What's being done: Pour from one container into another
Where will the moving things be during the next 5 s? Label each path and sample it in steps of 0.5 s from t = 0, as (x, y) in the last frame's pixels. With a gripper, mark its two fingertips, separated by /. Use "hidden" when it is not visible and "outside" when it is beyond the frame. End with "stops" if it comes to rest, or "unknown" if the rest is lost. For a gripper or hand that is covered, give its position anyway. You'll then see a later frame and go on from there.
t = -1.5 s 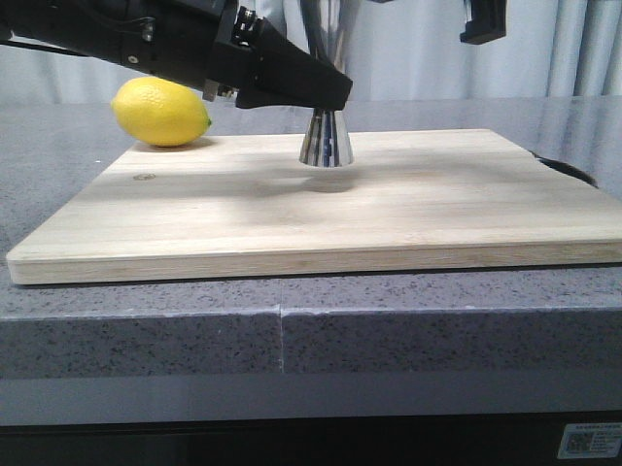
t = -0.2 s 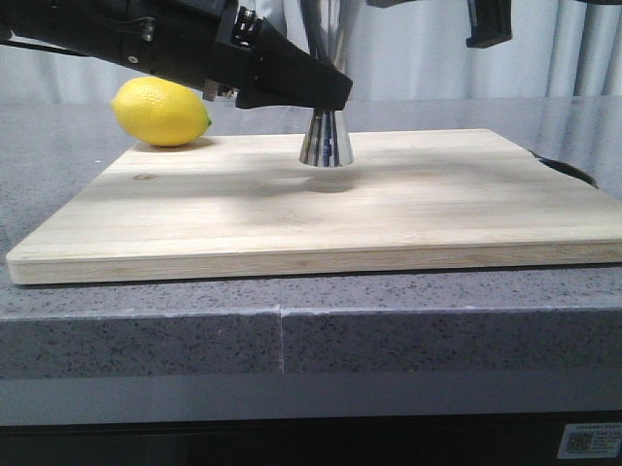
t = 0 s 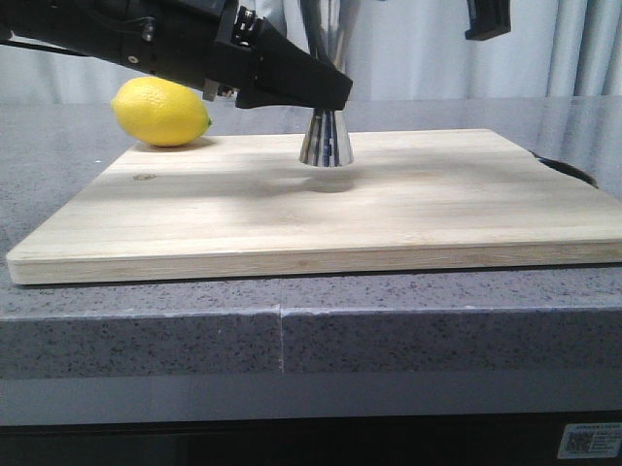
robot's right gripper: outside outside outside outside outside outside outside outside outside outside (477, 27)/(513, 19)

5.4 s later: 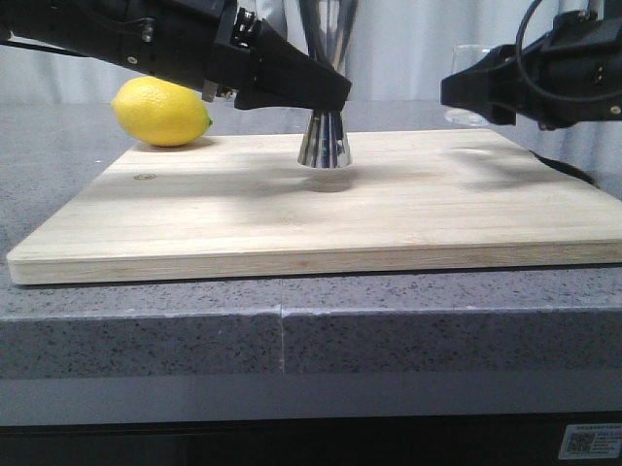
small clear glass beaker: (473, 85) (461, 93) (461, 108) (456, 116) stops
robot's right gripper: (448, 89)/(480, 84) (436, 100)/(466, 96) (436, 112)/(466, 106) (430, 124)/(459, 119) (428, 126)/(457, 117) (428, 126)/(457, 117) (429, 128)/(459, 119) (428, 135)/(462, 125) (427, 136)/(463, 125) (431, 133)/(467, 121) (434, 134)/(471, 124)

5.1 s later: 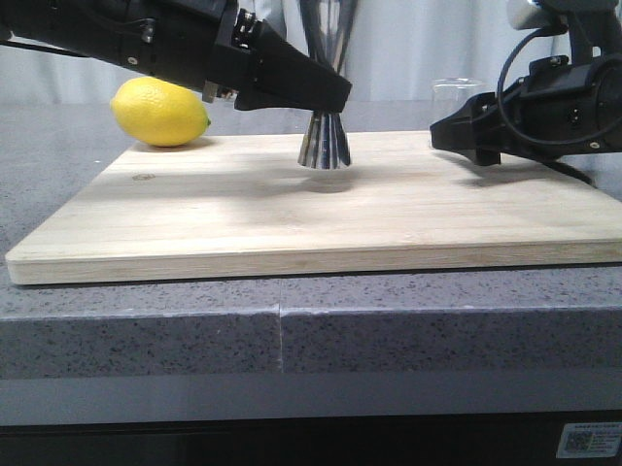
steel double-cone jigger: (326, 80) (326, 80) (326, 80) (325, 79) (316, 76) (304, 69) (281, 59) (279, 62) (274, 69) (259, 71) (257, 79)
robot's left gripper: (340, 90)/(344, 92) (339, 90)/(344, 93) (339, 90)/(344, 93) (339, 90)/(344, 93) (329, 87)/(333, 89) (320, 84)/(324, 87) (292, 71)/(296, 72) (291, 74)/(294, 75) (283, 81)/(286, 83) (271, 79)/(273, 81) (269, 95)/(271, 97)
robot's right gripper: (436, 135)/(473, 125) (445, 106)/(484, 94) (460, 94)/(501, 81) (486, 7)/outside outside stops

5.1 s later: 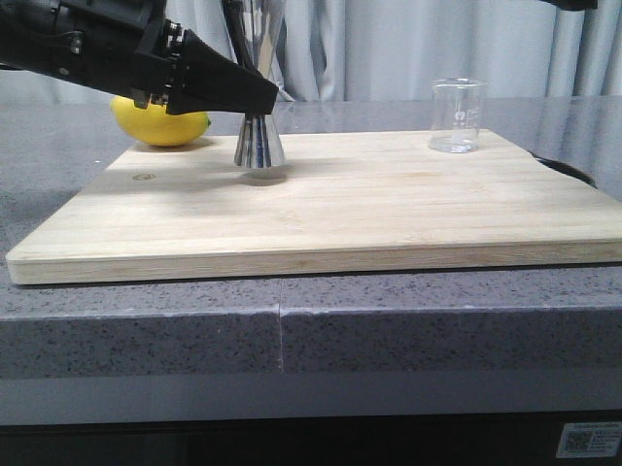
steel double-cone jigger: (257, 81) (257, 75) (256, 86) (245, 90) (244, 96) (243, 101) stops
robot's left gripper: (269, 95)/(271, 97) (270, 87)/(273, 90) (271, 99)/(274, 101) (258, 101)/(261, 103) (256, 108)/(259, 110) (255, 113)/(258, 116) (255, 113)/(258, 116) (255, 114)/(258, 116) (254, 114)/(258, 117) (254, 118)/(258, 121) (252, 119)/(260, 122)

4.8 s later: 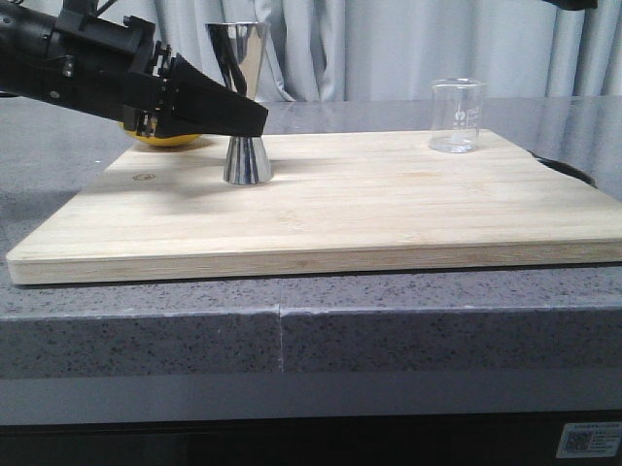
robot's left gripper: (252, 118)/(260, 122) (250, 128)/(258, 131) (205, 113)/(211, 112) (173, 56)/(176, 54) outside outside outside outside outside outside outside

